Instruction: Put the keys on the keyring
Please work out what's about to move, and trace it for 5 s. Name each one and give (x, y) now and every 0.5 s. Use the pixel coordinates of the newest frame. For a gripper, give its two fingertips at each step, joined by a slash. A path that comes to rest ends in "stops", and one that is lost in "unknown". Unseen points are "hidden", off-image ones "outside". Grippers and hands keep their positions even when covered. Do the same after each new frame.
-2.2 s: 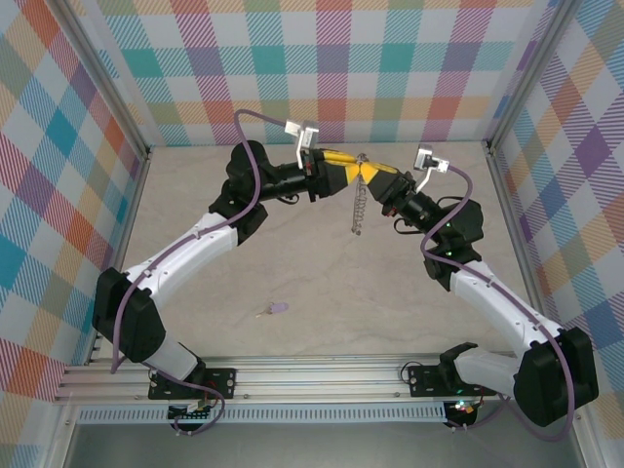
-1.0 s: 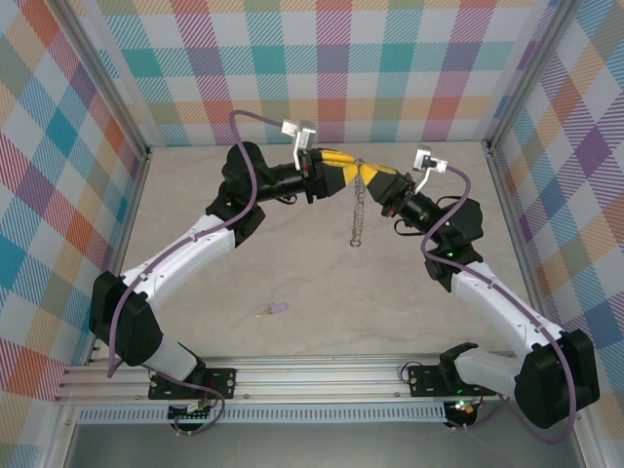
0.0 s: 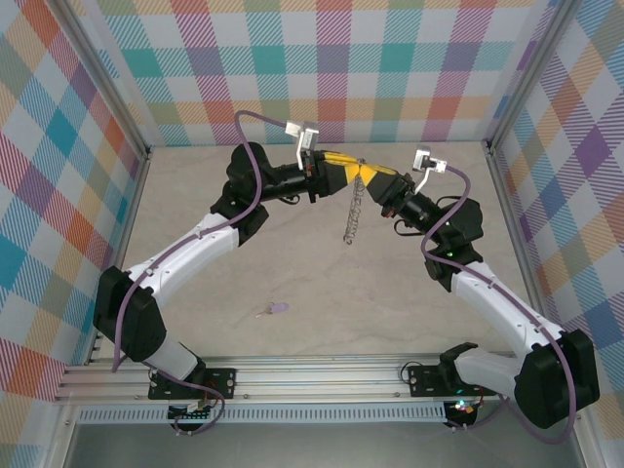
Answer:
large metal keyring: (356, 201) (356, 198) (363, 206) (353, 226) (359, 226) (353, 231) (356, 229) (363, 229) (365, 225) (368, 221) (366, 206)
robot's left gripper: (356, 163)/(359, 168) (358, 166)/(359, 167) (367, 165)/(367, 166) (362, 194)/(362, 194) (360, 196)/(360, 197) (362, 199)/(362, 199) (362, 198)/(362, 198) (362, 198)/(362, 198) (362, 195)/(362, 195) (348, 170)/(351, 177) (359, 176)/(361, 182)
robot's right gripper: (362, 168)/(362, 168) (362, 168)/(362, 168) (371, 173)/(376, 168) (375, 194)/(389, 183) (372, 203)/(379, 198) (369, 205)/(374, 202) (366, 208)/(369, 204) (365, 203)/(367, 200) (366, 200)/(366, 200) (380, 191)/(380, 191) (378, 174)/(378, 174)

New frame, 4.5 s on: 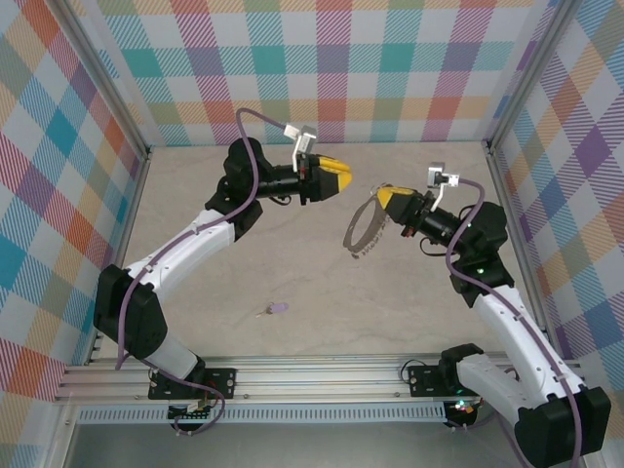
large metal keyring: (368, 221) (366, 206) (361, 208) (356, 205) (358, 204) (358, 206) (355, 215) (352, 226) (349, 236) (355, 225) (362, 213)
robot's left gripper: (349, 170)/(351, 177) (360, 176)/(361, 182) (360, 174)/(362, 181) (361, 172)/(361, 178) (361, 173)/(361, 174) (364, 175)/(364, 175) (360, 196)/(360, 197) (356, 205)/(356, 205) (357, 205)/(357, 205) (358, 199)/(359, 200) (345, 166)/(348, 171)
robot's right gripper: (381, 191)/(381, 191) (378, 174)/(378, 174) (368, 177)/(368, 177) (367, 176)/(367, 175) (367, 175)/(367, 175) (367, 174)/(367, 174) (382, 175)/(388, 171) (364, 202)/(368, 197) (361, 206)/(362, 202) (361, 202)/(361, 202) (378, 189)/(378, 189)

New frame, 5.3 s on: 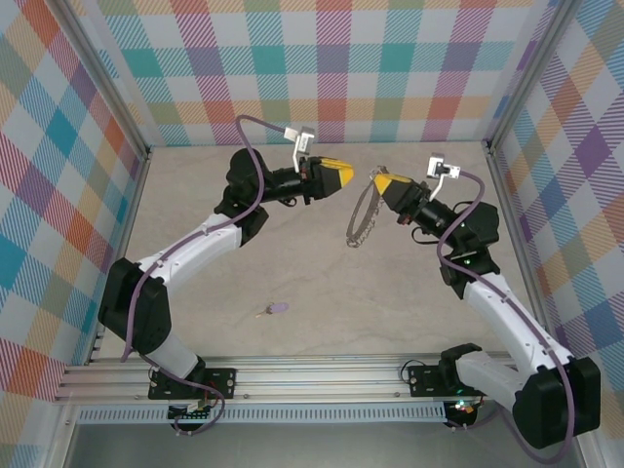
large metal keyring: (366, 207) (360, 209) (356, 209) (355, 210) (354, 216) (352, 221) (346, 221) (340, 220) (340, 217) (343, 212) (345, 208)
robot's left gripper: (352, 169)/(353, 173) (358, 176)/(358, 180) (358, 175)/(358, 180) (360, 176)/(360, 180) (361, 178)/(361, 178) (361, 182)/(361, 182) (351, 196)/(351, 196) (345, 188)/(345, 189) (346, 193)/(346, 193) (352, 189)/(352, 190) (352, 175)/(352, 175)
robot's right gripper: (378, 177)/(378, 177) (370, 177)/(370, 177) (365, 179)/(365, 179) (362, 181)/(362, 181) (361, 182)/(361, 182) (367, 199)/(380, 193) (379, 243)/(401, 247) (380, 260)/(402, 265) (378, 253)/(397, 257) (374, 213)/(379, 209) (369, 191)/(373, 187)

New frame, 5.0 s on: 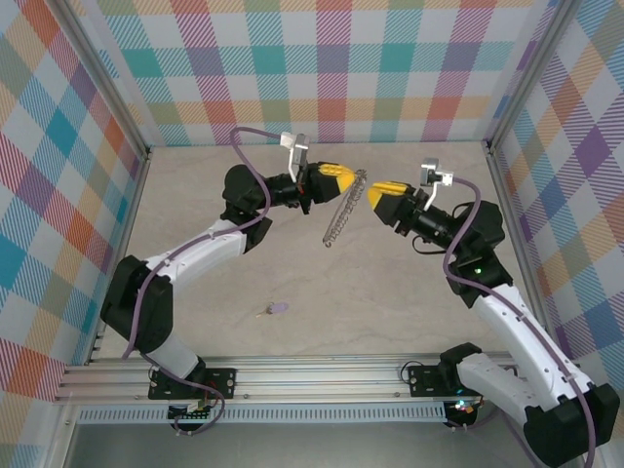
large metal keyring: (345, 208) (346, 207) (354, 207) (354, 209) (344, 207) (353, 198) (355, 190) (348, 189) (342, 192) stops
robot's left gripper: (352, 175)/(352, 175) (352, 173)/(352, 173) (352, 174)/(352, 174) (352, 174)/(352, 174) (333, 158)/(334, 169) (330, 153)/(330, 158) (340, 158)/(339, 161) (342, 158)/(341, 162) (344, 157)/(343, 161) stops
robot's right gripper: (369, 191)/(373, 186) (361, 174)/(363, 171) (357, 174)/(358, 172) (356, 178)/(357, 177) (358, 174)/(358, 174) (361, 163)/(361, 163) (359, 155)/(359, 155) (358, 155)/(358, 155) (356, 157)/(356, 157) stops

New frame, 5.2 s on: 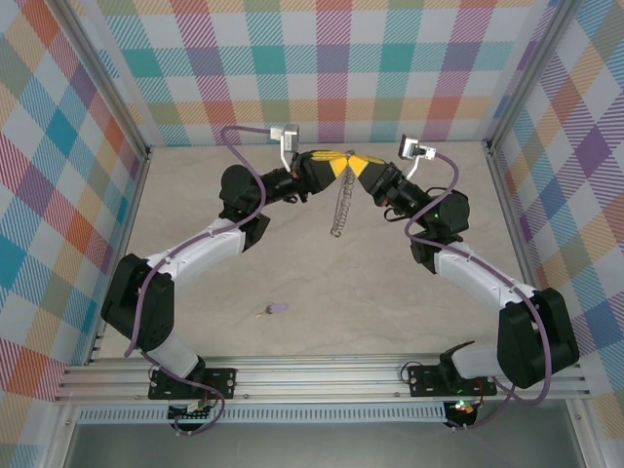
large metal keyring: (343, 193) (343, 195) (334, 196) (318, 192) (296, 190) (277, 188) stops
robot's left gripper: (346, 158)/(346, 161) (347, 161)/(347, 161) (331, 164)/(331, 165) (311, 164)/(311, 164) (290, 161)/(290, 161) (267, 160)/(267, 160) stops
robot's right gripper: (351, 159)/(351, 159) (354, 166)/(353, 160) (367, 217)/(380, 216) (325, 298)/(344, 300) (271, 307)/(289, 303) (265, 309)/(277, 305) (265, 308)/(276, 304) (262, 306)/(272, 302) (268, 304)/(269, 303) (286, 297)/(286, 297) (292, 292)/(303, 290)

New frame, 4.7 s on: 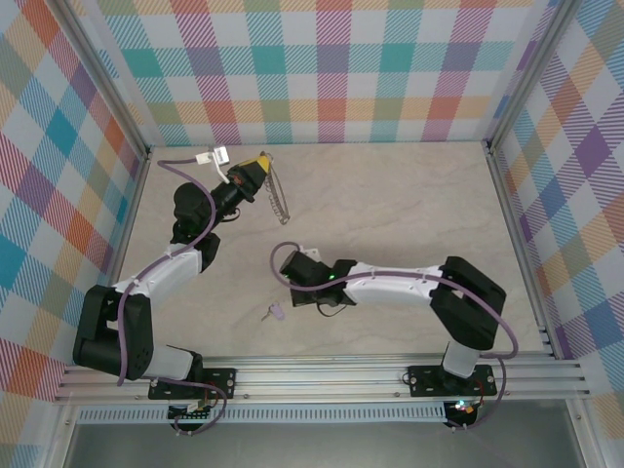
large metal keyring: (276, 188) (277, 188) (278, 188) (277, 189) (276, 189) (278, 190) (285, 191) (317, 199) (338, 221) (347, 232) (348, 223)
key with purple tag: (274, 311) (274, 311) (274, 311) (274, 311) (273, 307) (304, 294) (335, 275) (363, 239) (366, 224) (361, 219) (352, 216)
robot's left gripper: (265, 158)/(265, 158) (266, 158)/(266, 158) (266, 159)/(266, 159) (266, 159)/(267, 159) (266, 159)/(267, 159) (266, 159)/(267, 159) (272, 161)/(272, 161) (319, 170)/(319, 170) (346, 195)/(346, 195) (340, 198)/(340, 198) (340, 199)/(340, 199)
robot's right gripper: (302, 289)/(302, 289) (278, 299)/(292, 294) (267, 309)/(278, 300) (267, 309)/(275, 302) (276, 304)/(277, 303) (301, 297)/(301, 297) (333, 265)/(333, 265) (367, 232)/(367, 232) (369, 216)/(370, 216) (365, 213)/(365, 213) (354, 207)/(354, 207)

